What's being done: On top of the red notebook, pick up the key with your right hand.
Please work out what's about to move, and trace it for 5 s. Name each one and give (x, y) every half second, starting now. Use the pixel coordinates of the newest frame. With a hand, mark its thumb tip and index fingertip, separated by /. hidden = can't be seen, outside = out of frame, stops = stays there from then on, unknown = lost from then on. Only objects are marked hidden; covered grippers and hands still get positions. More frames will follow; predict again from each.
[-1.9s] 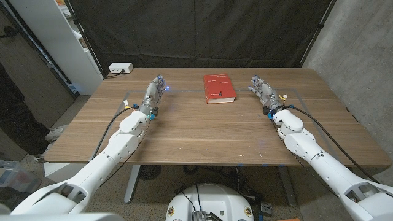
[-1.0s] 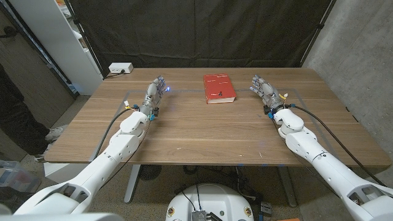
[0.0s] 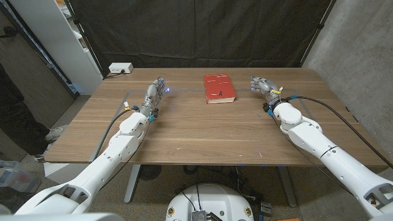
right robot hand: (252, 89)/(250, 76) (250, 85)/(247, 77) (243, 79)/(241, 77) (238, 80)/(242, 73) (236, 81)/(237, 73) (234, 82)/(233, 72) (232, 84)/(228, 74) (228, 87)/(223, 77) (225, 90)/(219, 80) (223, 90)/(216, 83) (220, 91)/(215, 83)

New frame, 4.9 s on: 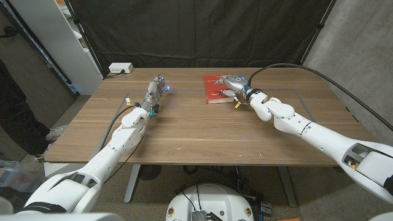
right robot hand: (220, 91)/(215, 83) (219, 90)/(213, 83) (219, 91)/(213, 84) (219, 92)/(212, 85) (219, 93)/(212, 86) (219, 93)/(213, 86) (220, 93)/(216, 88) (221, 93)/(219, 91) stops

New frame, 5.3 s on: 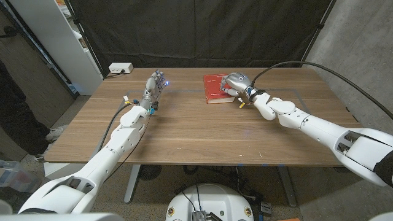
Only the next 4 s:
small dark key: (221, 90) (220, 85) (220, 81) (219, 78) (220, 73) (220, 68) (221, 64) (221, 60) (222, 56)
left robot hand: (155, 74)/(158, 70) (153, 74)/(157, 70) (151, 74)/(154, 69) (149, 75)/(152, 70) (146, 76)/(150, 71) (144, 76)/(147, 71) (142, 76)/(146, 71) stops
right robot hand: (223, 90)/(221, 89) (222, 85)/(220, 84) (221, 80)/(220, 80) (221, 76)/(219, 76) (221, 72)/(220, 71) (222, 67)/(220, 66) (222, 62)/(221, 62) (223, 58)/(221, 57) (223, 54)/(222, 53)

